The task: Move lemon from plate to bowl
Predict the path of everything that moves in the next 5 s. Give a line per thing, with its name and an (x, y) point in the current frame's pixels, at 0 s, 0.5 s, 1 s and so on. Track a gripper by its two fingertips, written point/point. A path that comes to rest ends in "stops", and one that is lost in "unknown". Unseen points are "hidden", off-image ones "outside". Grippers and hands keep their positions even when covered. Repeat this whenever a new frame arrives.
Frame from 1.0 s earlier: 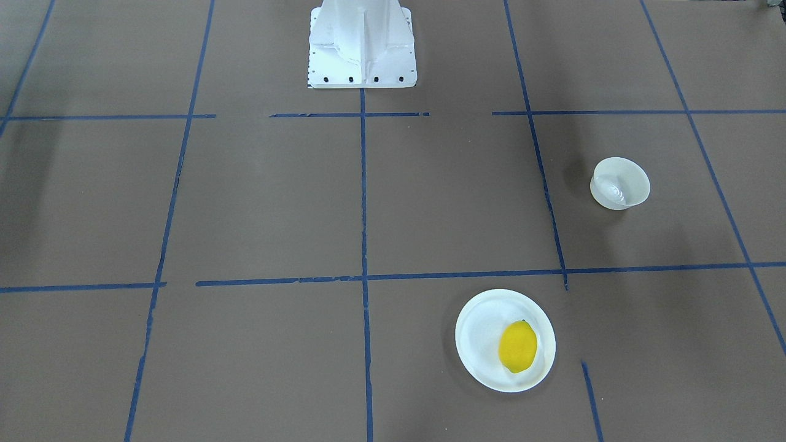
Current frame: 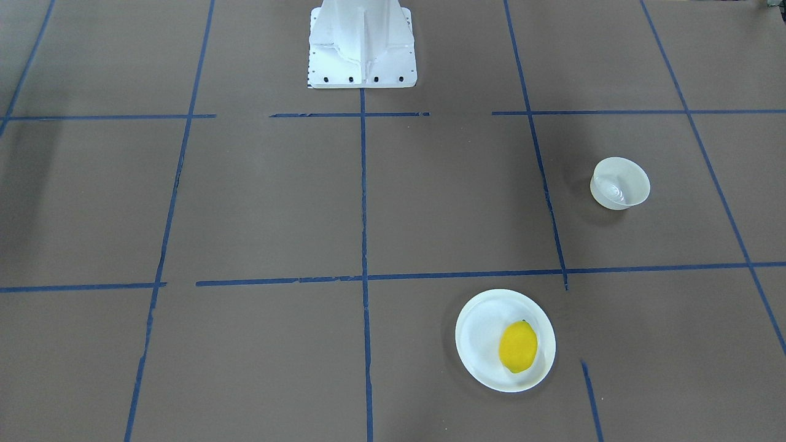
yellow lemon: (518, 346) (518, 346) (518, 346) (518, 346) (518, 346) (518, 346) (518, 346) (516, 348) (535, 340) (560, 323) (597, 265)
black robot gripper: outside outside (603, 232)/(657, 248) (566, 269)/(615, 291) (529, 305)/(574, 333) (496, 336)/(537, 370) (490, 336)/(528, 370) (494, 342)/(529, 366) (516, 331)/(553, 351) (542, 313)/(581, 326) (578, 257)/(616, 264)

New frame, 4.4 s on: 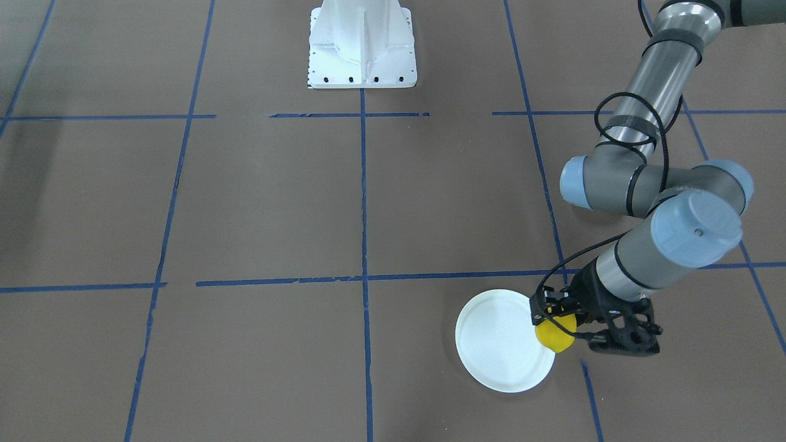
yellow lemon: (555, 331) (591, 274) (628, 216) (644, 183) (634, 183) (624, 183) stops
black robot gripper: (537, 320)/(576, 335) (573, 265)/(611, 273) (608, 210)/(647, 210) (625, 176)/(664, 173) (617, 171)/(658, 171) (609, 165)/(652, 169) (646, 162)/(694, 169) (717, 160)/(771, 170) outside outside outside

